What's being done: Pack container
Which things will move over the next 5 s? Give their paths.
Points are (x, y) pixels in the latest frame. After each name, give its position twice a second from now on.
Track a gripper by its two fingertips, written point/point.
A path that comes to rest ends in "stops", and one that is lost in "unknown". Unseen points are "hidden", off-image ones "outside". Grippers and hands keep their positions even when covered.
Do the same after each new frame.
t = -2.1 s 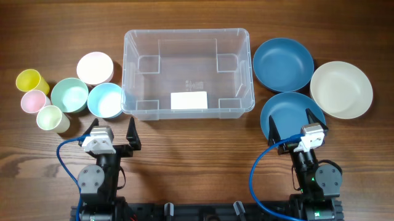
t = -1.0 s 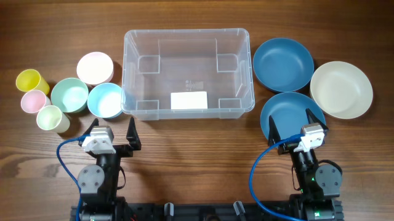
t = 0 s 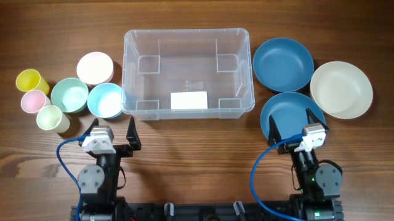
dark blue large bowl: (292, 122) (292, 122) (292, 122) (292, 122) (292, 122) (292, 122) (291, 123) (294, 115) (303, 88) (231, 73) (201, 69)
robot's right gripper: (272, 115)/(305, 110) (299, 99)/(335, 105) (303, 119)/(331, 140) (323, 128)/(342, 156) (310, 134)/(326, 153) (310, 138)/(320, 149) (313, 144)/(313, 144) (322, 139)/(322, 140) (342, 107)/(342, 107) (264, 65)/(264, 65) (233, 63)/(233, 63)

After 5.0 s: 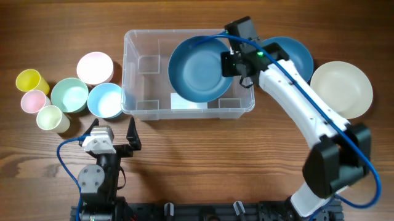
dark blue large bowl: (201, 69) (203, 76) (206, 77) stops
cream large bowl: (341, 90) (341, 90) (341, 90) (341, 90) (341, 90) (341, 90) (341, 90) (342, 91) (305, 68) (235, 65) (204, 66)
robot's right gripper: (233, 63)/(233, 63) (233, 69)/(233, 69) (227, 70)/(240, 69) (292, 60)/(307, 65) (383, 100)/(392, 116) (354, 115)/(359, 129) (346, 117)/(350, 127) (349, 124)/(349, 124) (350, 87)/(351, 87) (255, 70)/(256, 70) (236, 60)/(236, 60)

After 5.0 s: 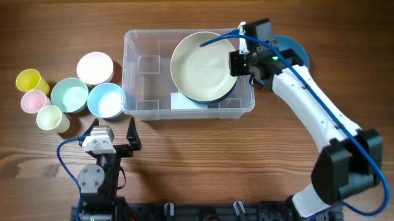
cream large bowl: (204, 66) (206, 76) stops
dark blue large bowl: (280, 62) (280, 62) (280, 62) (280, 62) (293, 59) (309, 55) (290, 44) (226, 60) (207, 70) (207, 72) (206, 74)
robot's right gripper: (236, 60)/(236, 60) (228, 60)/(244, 58) (321, 53)/(340, 64) (297, 76)/(312, 86) (300, 84)/(301, 85) (325, 78)/(325, 78) (332, 53)/(332, 54) (254, 57)/(254, 57) (239, 56)/(239, 56) (228, 53)/(250, 54) (270, 60)/(293, 66)

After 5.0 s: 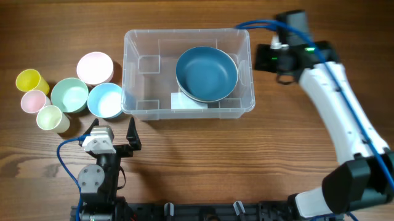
robot's left gripper: (98, 119)/(131, 118) (98, 119)/(131, 118) (104, 116)/(136, 117) (90, 100)/(126, 96) (85, 86)/(122, 77) (75, 135)/(90, 104) (88, 131)/(96, 104) (94, 119)/(101, 98) (100, 115)/(107, 98) (101, 114)/(105, 106) (98, 118)/(105, 104)
robot's right gripper: (262, 60)/(284, 65) (300, 62)/(330, 77) stops

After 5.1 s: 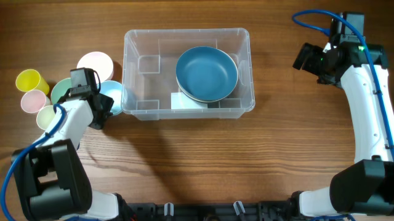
light blue small bowl: (109, 98) (109, 98) (102, 98) (124, 82) (145, 66) (162, 53) (161, 57) (157, 65) stops
robot's left gripper: (99, 120)/(105, 106) (102, 118)/(103, 114) (92, 113)/(92, 113) (78, 93)/(78, 93) (126, 52)/(126, 52) (144, 56)/(144, 56) (143, 57)/(143, 57) (133, 56)/(149, 54) (81, 77)/(93, 62) (69, 100)/(78, 88) (72, 89)/(89, 84)

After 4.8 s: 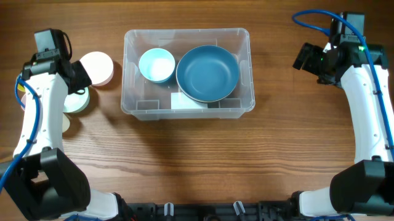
mint green small bowl: (70, 95) (71, 95) (73, 103) (70, 97) (96, 41) (152, 34) (149, 46) (151, 57) (157, 64) stops
pale green cup: (53, 119) (53, 119) (48, 128) (45, 134) stops
robot's left gripper: (66, 87)/(83, 80) (79, 96)/(98, 91) (91, 99)/(91, 99) (89, 91)/(89, 91) (125, 42)/(125, 42) (174, 43)/(175, 43) (172, 60)/(172, 60) (167, 60)/(167, 60) (159, 56)/(175, 60) (84, 58)/(108, 53) (66, 87)/(79, 67)

